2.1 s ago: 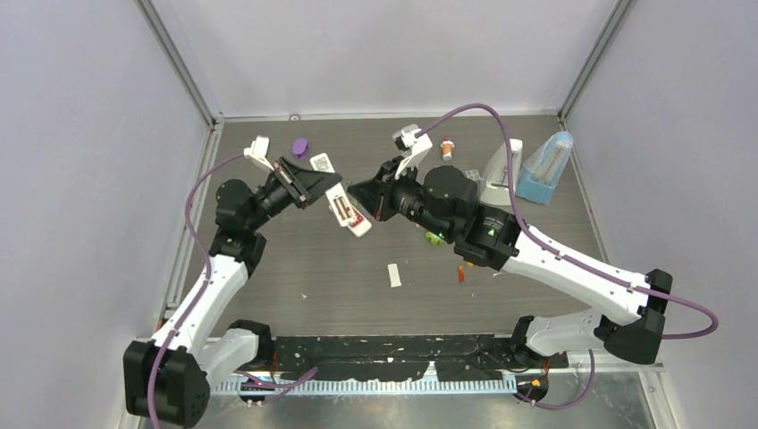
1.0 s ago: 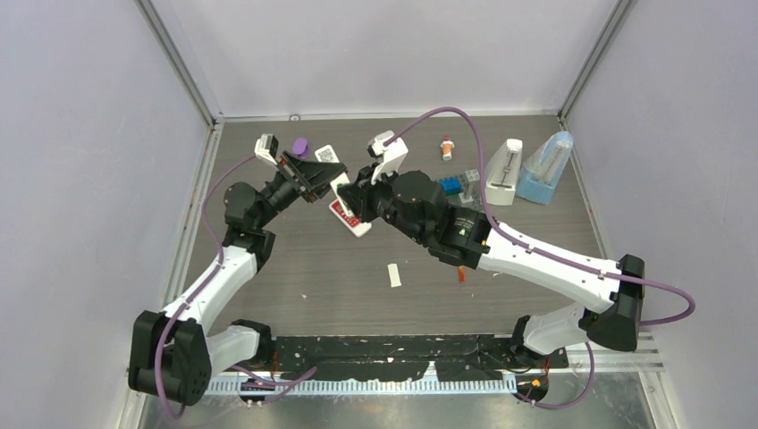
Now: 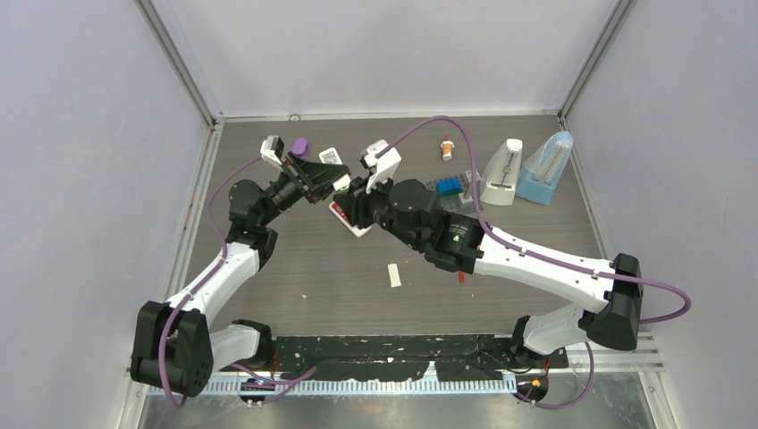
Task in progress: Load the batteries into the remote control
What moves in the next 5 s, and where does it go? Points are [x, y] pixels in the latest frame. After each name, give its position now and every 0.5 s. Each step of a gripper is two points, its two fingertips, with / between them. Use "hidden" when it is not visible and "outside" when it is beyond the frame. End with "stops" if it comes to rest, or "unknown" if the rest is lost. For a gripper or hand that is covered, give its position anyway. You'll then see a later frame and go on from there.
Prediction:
white remote control: [342, 184] [342, 184] [342, 186] [346, 194] [347, 232] [345, 251] [336, 255] [307, 243] [307, 240] [333, 233] [371, 196]
green battery: hidden hidden hidden hidden [353, 260] [354, 265] [366, 270] hidden [381, 273] hidden [380, 210]
robot's left gripper: [348, 170]/[347, 166] [349, 169]/[347, 166] [349, 171]/[347, 167] [350, 180]/[350, 177] [351, 230]/[356, 227] [343, 252]/[349, 250] [331, 250]/[338, 249] [301, 238]/[307, 235] [303, 235]/[309, 232] [332, 228]/[337, 225] [379, 184]/[382, 183]
robot's right gripper: [336, 195]/[345, 190] [335, 194]/[349, 187] [337, 198]/[349, 192] [337, 207]/[350, 200] [366, 236]/[381, 230] [371, 260]/[382, 257] [383, 263]/[394, 263] [373, 266]/[386, 265] [380, 264]/[386, 263] [387, 258]/[389, 258] [380, 199]/[383, 199]

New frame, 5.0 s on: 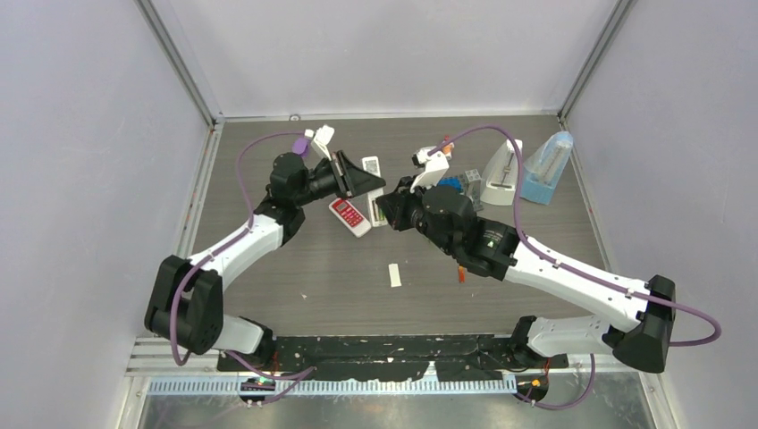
robot's left gripper: [381, 181]/[384, 180] [388, 168]/[388, 166] stops
robot's right gripper: [380, 199]/[382, 199] [380, 189]/[383, 189] [379, 182]/[381, 182] [375, 182]/[380, 180] [370, 180]/[383, 177] [378, 176]/[410, 178] [374, 195]/[396, 213] [376, 184]/[391, 210] [379, 183]/[389, 206] [380, 189]/[386, 204] [380, 191]/[384, 203]

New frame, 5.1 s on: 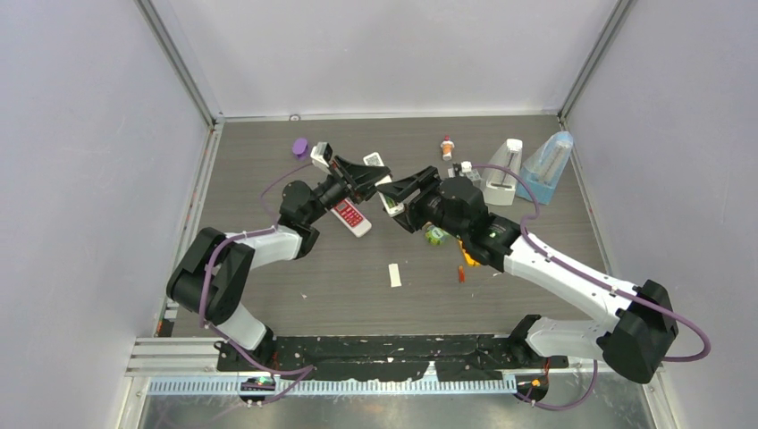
white remote control: [384, 184] [382, 188] [382, 190] [373, 204] [366, 218] [366, 223] [367, 228] [377, 228] [384, 230] stops
green battery: [390, 201] [389, 206] [390, 207] [378, 221] [368, 234] [368, 240] [369, 244] [378, 244] [387, 244] stops
red-orange battery: [461, 274] [461, 274] [461, 274] [461, 274] [461, 274] hidden hidden [398, 251] [396, 244] [397, 242] hidden
robot's left gripper: [390, 172]/[388, 168] [389, 177]/[387, 173] [388, 178]/[387, 174] [376, 190]/[377, 187] [370, 213]/[372, 211] [371, 218]/[374, 215] [372, 219]/[374, 216] [379, 219]/[381, 217] [391, 222]/[392, 218] stops
robot's right gripper: [378, 188]/[385, 207] [386, 200]/[390, 210] [384, 197]/[393, 216] [414, 218]/[434, 231] [458, 281]/[482, 283] [462, 278]/[474, 278] [458, 276]/[460, 276] [411, 251]/[412, 250] [397, 240]/[399, 239] [403, 252]/[406, 251] [399, 252]/[404, 250]

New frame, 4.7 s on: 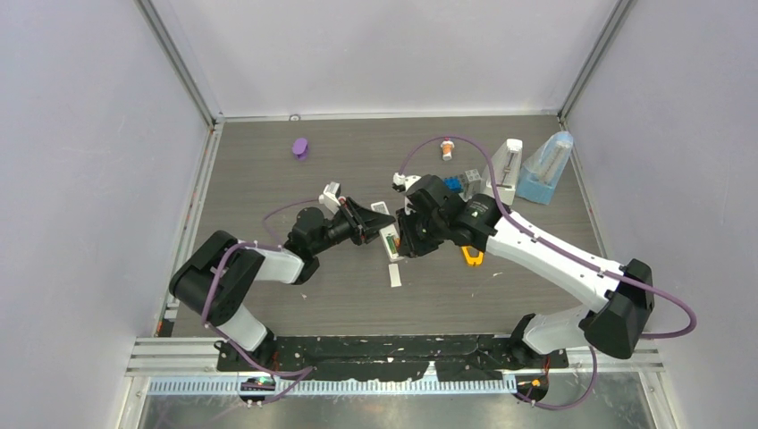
robot's right gripper: [401, 252]/[405, 251] [397, 252]/[404, 249] [394, 245]/[416, 239] [403, 244]/[427, 245] [403, 233]/[425, 236] [405, 233]/[426, 236] [404, 235]/[425, 238] [403, 237]/[424, 240] [396, 238]/[416, 245] stops

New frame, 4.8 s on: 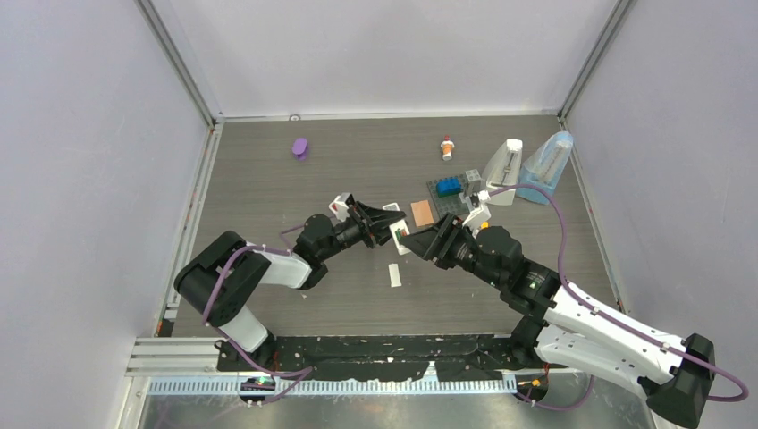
white remote control: [399, 229] [398, 228] [401, 230] [401, 230] [401, 229] [391, 228] [379, 230] [368, 232] [361, 232] [354, 238] [329, 236]
green battery: [399, 237] [400, 237] [402, 239] [402, 241] [403, 243] [393, 244] [386, 245] hidden hidden hidden [332, 245]
red-orange battery: [404, 236] [404, 236] hidden [406, 241] [407, 242] [398, 243] [391, 244] hidden hidden hidden [334, 243]
robot's left gripper: [406, 219]/[405, 213] [407, 218]/[406, 213] [409, 220]/[408, 215] [408, 222]/[407, 217] [410, 217]/[410, 213] [407, 220]/[408, 216] [383, 218]/[385, 216] [373, 222]/[376, 219] [363, 220]/[366, 216] [361, 229]/[363, 227] [320, 225]/[323, 222]
robot's right gripper: [402, 239]/[413, 244] [402, 238]/[408, 242] [398, 237]/[411, 245] [404, 240]/[415, 246] [408, 245]/[413, 246] [403, 244]/[420, 248] [381, 237]/[407, 233] [359, 254]/[383, 242] [365, 252]/[377, 242] [361, 259]/[382, 239] [381, 266]/[411, 254]

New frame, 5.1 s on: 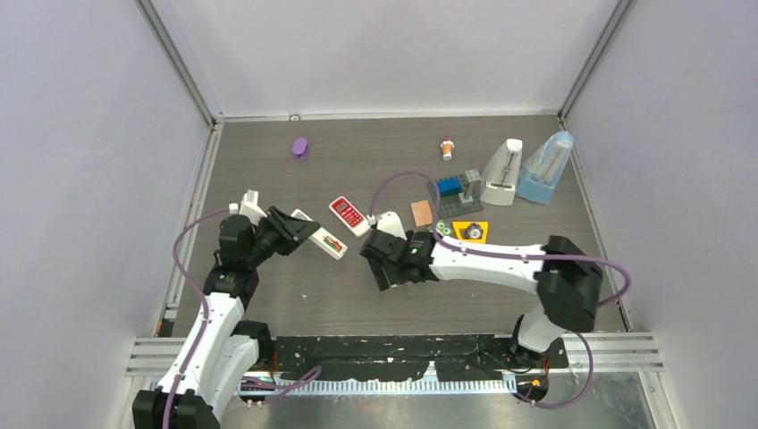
white remote control: [320, 235] [316, 239] [318, 242] [324, 245] [338, 250] [344, 250] stops
green battery: [332, 245] [328, 250] [330, 252] [335, 255] [347, 263] hidden hidden hidden hidden hidden [350, 265]
red-orange battery: [334, 243] [330, 248] [332, 249] [338, 253] [350, 261] hidden hidden hidden hidden hidden [354, 263]
white battery cover: [394, 275] hidden hidden hidden hidden hidden hidden hidden hidden hidden [332, 343]
robot's left gripper: [314, 227]/[317, 224] [310, 233]/[313, 229] [312, 238]/[315, 234] [318, 236]/[321, 232] [338, 244]/[341, 242] [343, 239]/[346, 237] [345, 238]/[348, 236] [347, 241]/[350, 239] stops
robot's right gripper: [386, 278]/[412, 266] [389, 291]/[408, 283] [391, 286]/[405, 282] [394, 285]/[404, 282] [377, 273]/[384, 266] [361, 282]/[367, 274] [364, 282]/[371, 274] [364, 284]/[371, 277] [366, 288]/[373, 280] stops

